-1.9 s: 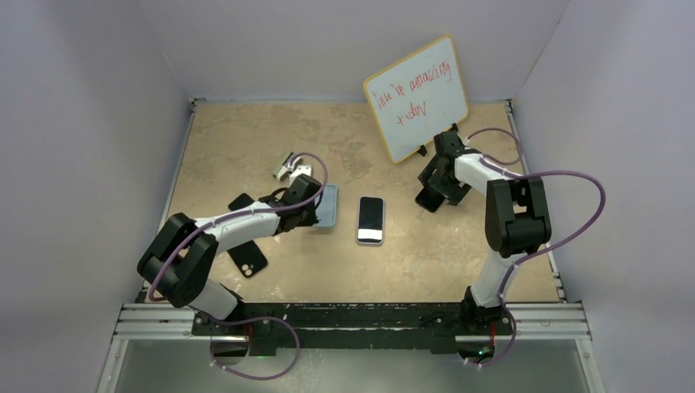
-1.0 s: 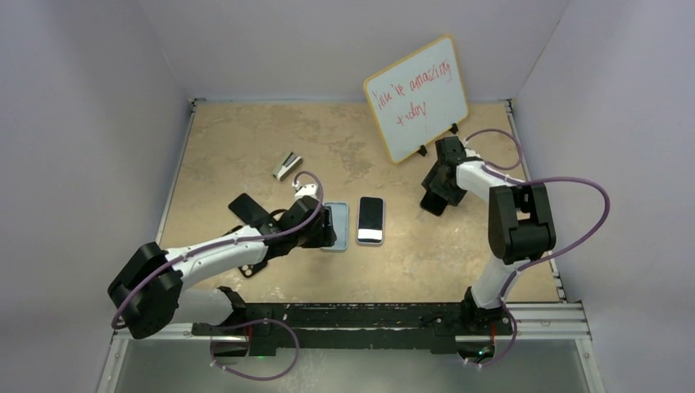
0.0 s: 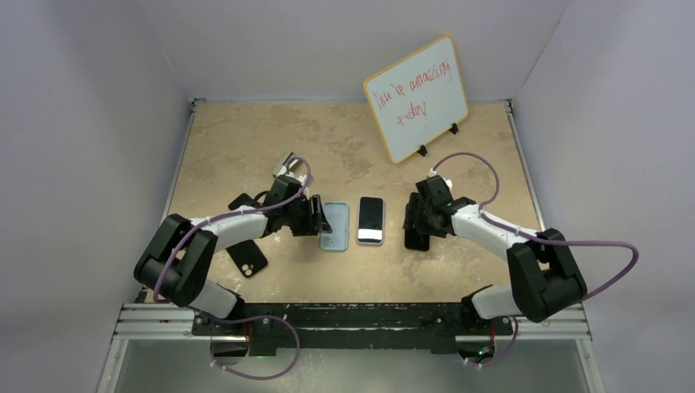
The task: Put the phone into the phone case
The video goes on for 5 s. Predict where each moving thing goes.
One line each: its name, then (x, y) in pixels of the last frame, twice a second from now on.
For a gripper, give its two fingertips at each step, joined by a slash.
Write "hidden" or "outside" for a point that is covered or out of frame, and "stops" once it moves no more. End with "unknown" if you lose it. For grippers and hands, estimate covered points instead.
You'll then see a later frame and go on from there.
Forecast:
black phone: (417, 226) (408, 228) (404, 230) (402, 230) (399, 229) (388, 230) (356, 226) (334, 224) stops
robot's left gripper: (318, 231)/(331, 229) (324, 237)/(334, 234) (308, 221)/(326, 219) (299, 220)/(319, 217) (296, 220)/(317, 218) (301, 221)/(318, 216) (267, 196)/(293, 193) (248, 197)/(277, 194) stops
robot's right gripper: (407, 226)/(428, 231) (394, 229)/(415, 233) (389, 224)/(416, 229) (389, 224)/(414, 227) (387, 224)/(409, 225) (382, 228)/(404, 227) (337, 213)/(359, 211) (321, 217)/(343, 214) (323, 214)/(345, 212) (324, 217)/(346, 214) (323, 218)/(349, 215)

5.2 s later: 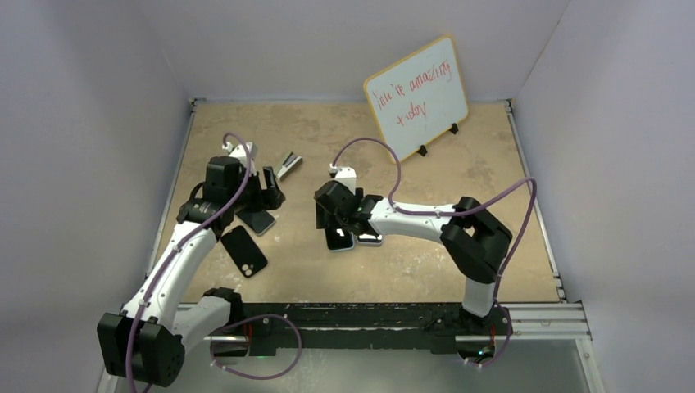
light blue phone case: (339, 226) (339, 226) (338, 226) (335, 227) (332, 226) (329, 225) (328, 224) (336, 215) (344, 203) stops
black phone: (339, 226) (339, 226) (338, 226) (335, 226) (332, 226) (329, 225) (327, 224) (334, 216) (343, 204) stops
robot's left gripper: (259, 199)/(283, 197) (297, 224)/(307, 220) (308, 224)/(316, 220) (316, 231)/(322, 228) (318, 229)/(320, 228) (315, 230)/(318, 229) (318, 228)/(320, 227) (317, 226)/(321, 224) (306, 189)/(317, 192) (313, 181)/(311, 192) (313, 178)/(307, 185)
robot's right gripper: (323, 218)/(348, 216) (333, 219)/(355, 219) (328, 217)/(349, 218) (327, 217)/(348, 219) (322, 218)/(342, 220) (317, 219)/(331, 221) (327, 221)/(333, 222) (328, 222)/(329, 222) (344, 195)/(345, 194) (341, 198)/(341, 198) (337, 200)/(337, 200)

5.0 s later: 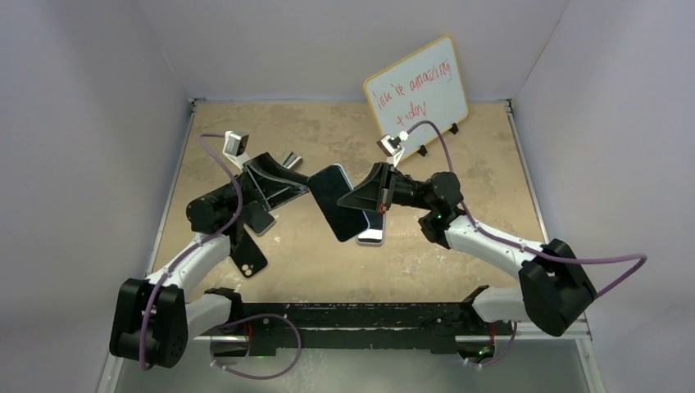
light blue phone case: (339, 203) (339, 204) (337, 211) (337, 210) (337, 203) (337, 197) (338, 195) (341, 194) (345, 192) (347, 189) (350, 189)
black phone: (338, 203) (338, 204) (337, 211) (337, 211) (337, 204) (337, 197) (338, 195) (341, 194) (345, 192) (347, 189) (350, 189)
robot's left gripper: (313, 178)/(307, 186) (314, 179)/(313, 180) (319, 183)/(321, 185) (322, 186)/(323, 186) (319, 191)/(322, 193) (327, 208)/(329, 209) (332, 209)/(333, 210) stops
robot's right gripper: (338, 200)/(337, 200) (336, 202)/(335, 202) (330, 205)/(329, 205) (329, 206)/(328, 208) (329, 200)/(329, 200) (332, 188)/(332, 188) (332, 188)/(334, 189) (338, 185)/(339, 186) (339, 186)/(339, 187) (342, 178)/(342, 179) (344, 184)/(344, 184)

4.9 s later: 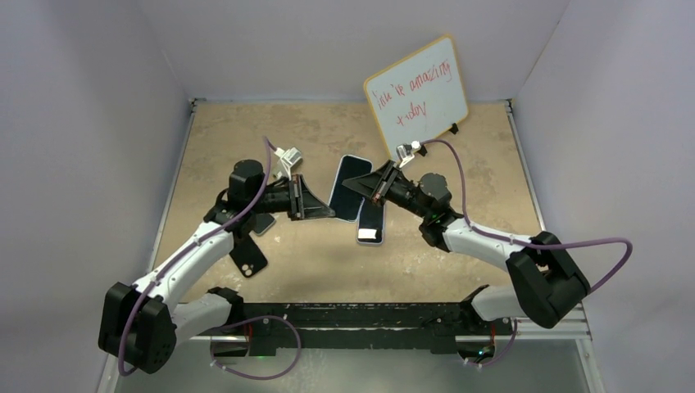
light blue phone case: (350, 188) (350, 201) (351, 213) (346, 215) (341, 214) (337, 211) (327, 205) (328, 209) stops
black phone: (350, 188) (350, 201) (351, 213) (346, 215) (341, 214) (337, 211) (327, 205) (328, 209) stops
robot's left gripper: (332, 211)/(333, 211) (318, 198)/(325, 199) (328, 181)/(331, 185) (331, 188)/(332, 189) (329, 183)/(330, 184) (294, 181)/(317, 185) (264, 193)/(294, 195) (262, 195)/(293, 197) (249, 197)/(283, 194) (240, 211)/(271, 198) (231, 231)/(254, 211)
robot's right gripper: (344, 182)/(344, 183) (344, 196)/(345, 196) (345, 210)/(345, 209) (337, 214)/(337, 214) (333, 210)/(333, 209) (331, 206)/(331, 206) (323, 202)/(325, 203) (315, 200)/(326, 203) (326, 193)/(343, 195) (326, 199)/(326, 199) (324, 205)/(330, 205)

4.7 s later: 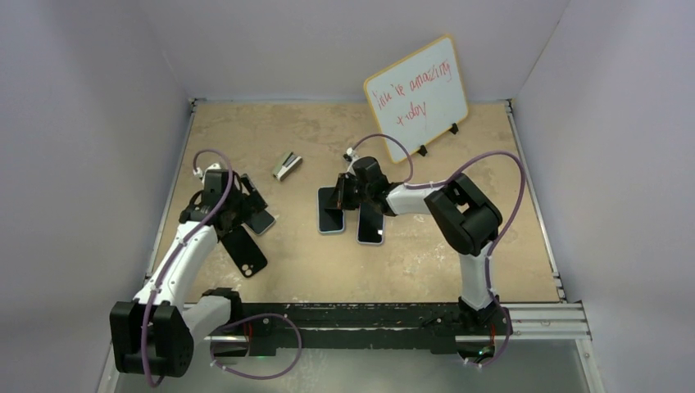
black phone with silver edge: (253, 214) (253, 214) (253, 214) (253, 214) (257, 213) (263, 212) (267, 211) (267, 212) (276, 215) (283, 218) (284, 218)
robot's left gripper: (236, 222)/(263, 204) (230, 233)/(252, 212) (216, 226)/(229, 207) (218, 225)/(228, 213) (230, 217)/(238, 209) (248, 211)/(255, 204) (253, 209)/(261, 200) (256, 209)/(262, 201) (261, 216)/(267, 207) (267, 222)/(273, 214) (264, 227)/(271, 216)
robot's right gripper: (326, 205)/(326, 205) (315, 203)/(326, 203) (280, 204)/(293, 204) (265, 205)/(279, 205) (260, 206)/(273, 206) (263, 206)/(276, 207) (266, 205)/(278, 208) (268, 207)/(279, 210) (275, 205)/(285, 208) (275, 211)/(284, 213) (283, 216)/(283, 216)

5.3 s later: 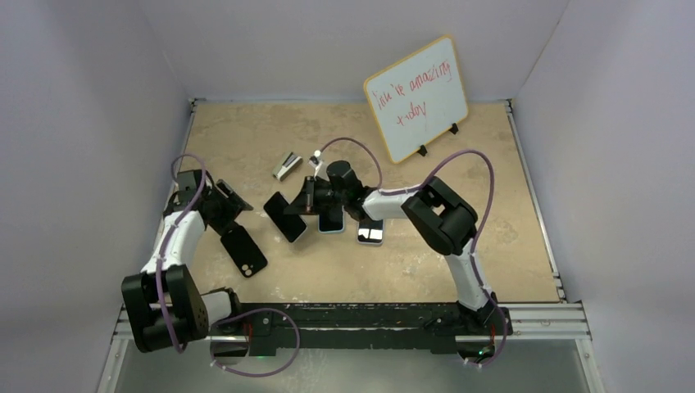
black phone with silver edge: (285, 217) (293, 203) (303, 202) (310, 200) (308, 214) (300, 220) (292, 225) stops
black phone case: (244, 251) (244, 251) (249, 249) (270, 240) (290, 231) stops
robot's left gripper: (237, 223)/(250, 208) (222, 255)/(231, 245) (228, 250)/(229, 249) (260, 232)/(261, 231) (273, 228)/(276, 224) (260, 215)/(273, 204) (261, 216)/(270, 207) (270, 231)/(277, 223) stops
robot's right gripper: (287, 210)/(287, 210) (293, 197)/(293, 197) (305, 196)/(305, 196) (315, 190)/(315, 190) (310, 209)/(310, 209) (304, 218)/(304, 218) (295, 219)/(295, 219) (291, 220)/(291, 220) stops

